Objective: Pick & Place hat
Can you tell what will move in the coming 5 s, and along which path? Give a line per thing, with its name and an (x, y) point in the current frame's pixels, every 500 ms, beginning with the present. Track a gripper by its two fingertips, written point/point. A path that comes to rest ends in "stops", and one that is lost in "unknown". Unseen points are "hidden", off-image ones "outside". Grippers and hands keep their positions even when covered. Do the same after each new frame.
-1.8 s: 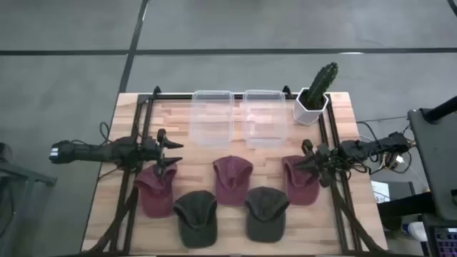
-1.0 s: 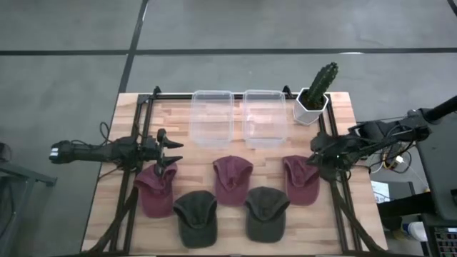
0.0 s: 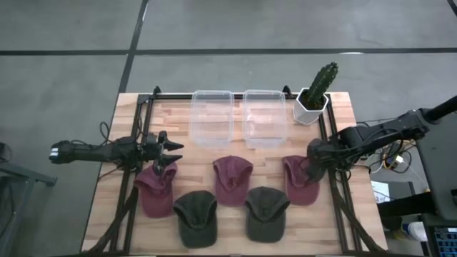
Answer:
maroon baseball cap: (301, 179) (301, 179) (301, 179) (306, 179) (302, 178) (299, 177) (297, 177) (295, 177) (296, 176) (299, 174) (296, 171)
robot's right gripper: (312, 174)/(319, 168) (315, 188)/(325, 183) (313, 191)/(324, 189) (310, 192)/(319, 190) (308, 191)/(316, 189) (306, 189)/(314, 188) (305, 188)/(313, 187) (309, 187)/(310, 187) (314, 184)/(314, 184) (319, 178)/(319, 178) (320, 176)/(320, 176)

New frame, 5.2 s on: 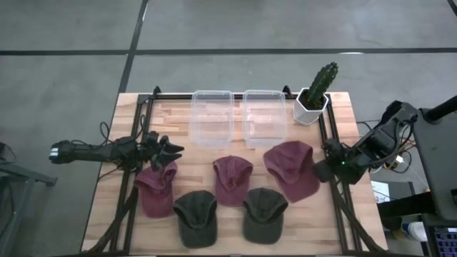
maroon baseball cap: (293, 169) (277, 160) (270, 138) (265, 119) (266, 112) (266, 105) (267, 101) (267, 97) (265, 98) (263, 99) (258, 99)
robot's left gripper: (185, 150)/(183, 156) (182, 141)/(179, 145) (194, 135)/(193, 142) (215, 131)/(216, 140) (230, 130)/(233, 139) (238, 125)/(242, 134) (235, 121)/(241, 130) (239, 114)/(246, 124) (239, 110)/(246, 119) (238, 106)/(246, 115) (240, 110)/(243, 112)
robot's right gripper: (314, 172)/(314, 171) (299, 165)/(299, 165) (286, 149)/(286, 149) (282, 130)/(282, 130) (283, 122)/(284, 121) (282, 121)/(282, 121) (285, 117)/(285, 117) (283, 115)/(283, 114) (281, 115)/(281, 115) (278, 117)/(278, 117) (275, 118)/(275, 117)

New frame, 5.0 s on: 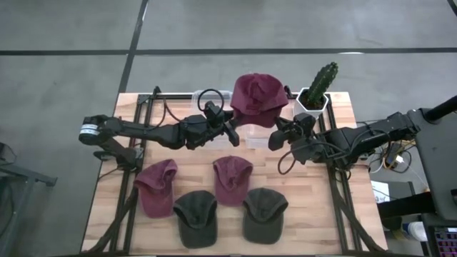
maroon baseball cap: (258, 99) (256, 101) (233, 75) (225, 87) (217, 100) (211, 110) (212, 110) (214, 113) stops
robot's left gripper: (240, 110)/(243, 112) (239, 110)/(239, 110) (217, 89)/(217, 89) (195, 98)/(195, 98) (202, 113)/(202, 113) (200, 118)/(200, 118) (200, 117)/(200, 117) (202, 118)/(203, 118) stops
robot's right gripper: (275, 118)/(275, 117) (271, 124)/(272, 123) (275, 134)/(279, 131) stops

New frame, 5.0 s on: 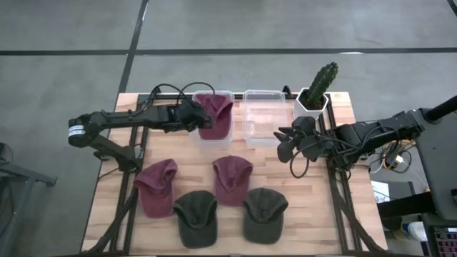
robot's left gripper: (200, 119)/(205, 119) (200, 115)/(206, 115) (206, 133)/(210, 136) (175, 166)/(181, 168) (156, 175)/(162, 177) (142, 189)/(149, 190) (138, 194)/(145, 196) (132, 196)/(139, 197) (140, 198)/(147, 199) (148, 195)/(154, 196) (148, 193)/(154, 194)

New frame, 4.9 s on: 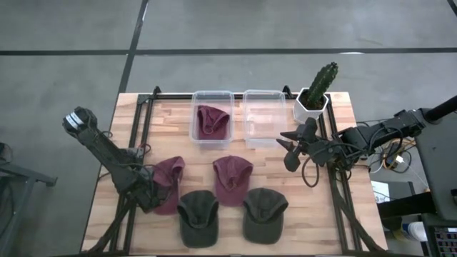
maroon baseball cap: (164, 186) (165, 185) (166, 184) (166, 184) (161, 178) (166, 175) (184, 158) (195, 122) (206, 92) (214, 100) (214, 101)
robot's left gripper: (147, 194)/(153, 195) (150, 191)/(156, 192) (153, 191)/(154, 191) (151, 190)/(151, 190) (139, 178)/(139, 178) (147, 176)/(147, 176) (166, 164)/(166, 164) (175, 128)/(175, 128) (186, 100)/(186, 100) (195, 105)/(195, 105) (196, 106)/(196, 106)
robot's right gripper: (277, 140)/(280, 135) (277, 140)/(280, 135) (277, 140)/(280, 135) (277, 140)/(280, 135) (277, 139)/(279, 135) (276, 139)/(279, 135) (276, 139)/(278, 135) (274, 139)/(277, 134) (274, 139)/(277, 134) (275, 138)/(277, 133) (282, 130)/(285, 125)

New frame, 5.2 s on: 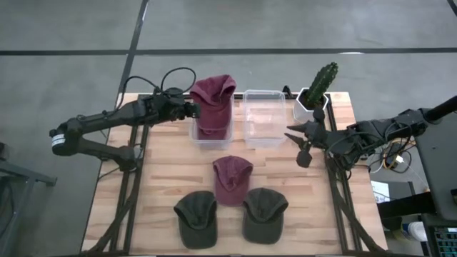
maroon baseball cap: (214, 101) (214, 106) (212, 109) (212, 111) (212, 114) stops
robot's left gripper: (196, 106)/(196, 106) (197, 108)/(197, 108) (196, 111)/(196, 111) (196, 117)/(196, 117) (196, 117)/(198, 117) (196, 117)/(199, 117) (195, 114)/(202, 113) (205, 110)/(211, 111) (209, 154)/(214, 158) (211, 167)/(218, 171) (211, 176)/(218, 179)
robot's right gripper: (285, 135)/(287, 130) (285, 144)/(286, 139) stops

